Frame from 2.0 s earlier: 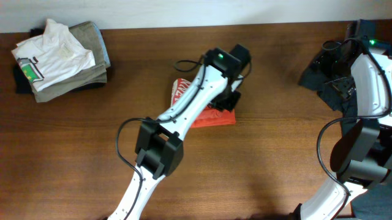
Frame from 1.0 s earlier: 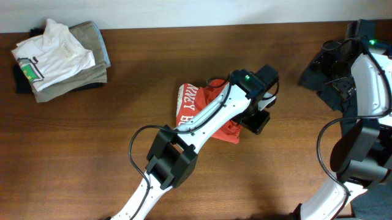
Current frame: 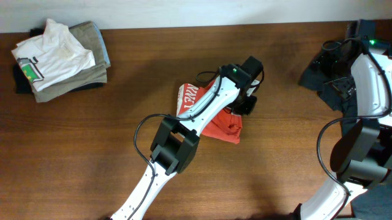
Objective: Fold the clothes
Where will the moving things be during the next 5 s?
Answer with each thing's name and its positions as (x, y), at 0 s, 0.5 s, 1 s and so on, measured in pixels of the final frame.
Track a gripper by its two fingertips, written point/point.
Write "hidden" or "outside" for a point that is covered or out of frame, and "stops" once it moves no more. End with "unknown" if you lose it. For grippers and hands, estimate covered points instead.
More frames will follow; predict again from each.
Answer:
red shirt with white lettering: (212, 112) (212, 112) (213, 113) (221, 109) stops
robot's left gripper: (241, 110)/(244, 112) (238, 92)/(247, 96) (232, 109)/(234, 110) (243, 100)/(247, 102) (208, 87)/(215, 89) (205, 79)/(212, 82) (214, 81)/(219, 83) (223, 90)/(228, 91) (225, 70)/(236, 74) (212, 85)/(218, 87) (228, 116)/(230, 117)

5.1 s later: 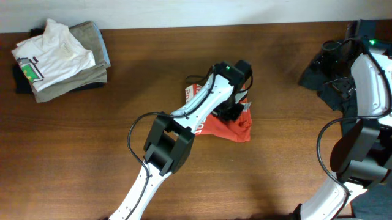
red shirt with white lettering: (221, 111) (224, 110) (225, 110) (225, 110) (225, 110) (225, 110) (226, 109) (233, 106) (185, 83) (130, 57) (92, 35)
robot's left gripper: (226, 121)/(228, 122) (245, 123)/(253, 126) (182, 78)/(211, 81) (160, 86)/(188, 83) (171, 111)/(197, 110) (190, 112)/(212, 109) (196, 115)/(218, 107) (208, 112)/(212, 111) (154, 82)/(157, 81) (105, 61)/(109, 60) (75, 29)/(78, 29)

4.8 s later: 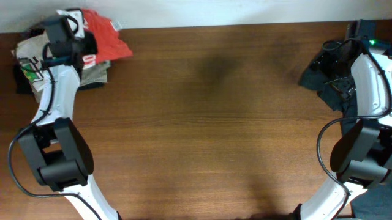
red shirt with white lettering: (97, 38) (82, 32) (64, 39) (56, 45) (49, 51) (44, 55) (44, 57) stops
robot's left gripper: (84, 37)/(87, 37) (65, 31)/(69, 31) (43, 39)/(47, 38) (32, 60)/(35, 58) (7, 67)/(37, 56) (21, 56)/(21, 56) (27, 63)/(27, 63) (26, 32)/(26, 32) (50, 47)/(50, 47) (48, 27)/(48, 27) (63, 41)/(65, 40)

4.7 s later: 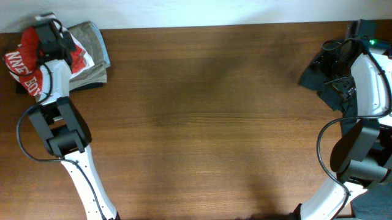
robot's left gripper: (60, 41)/(60, 41) (51, 27)/(70, 22) (42, 42)/(81, 35) (73, 88)/(111, 84) (109, 126)/(147, 132) (120, 114)/(155, 119) (117, 148)/(150, 157) (107, 131)/(140, 135) (102, 141)/(133, 139) stops

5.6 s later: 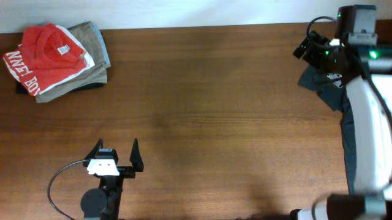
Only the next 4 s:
robot's right gripper: (299, 48)/(327, 68) (303, 61)/(333, 81) (279, 121)/(304, 128) (272, 134)/(300, 133) stops

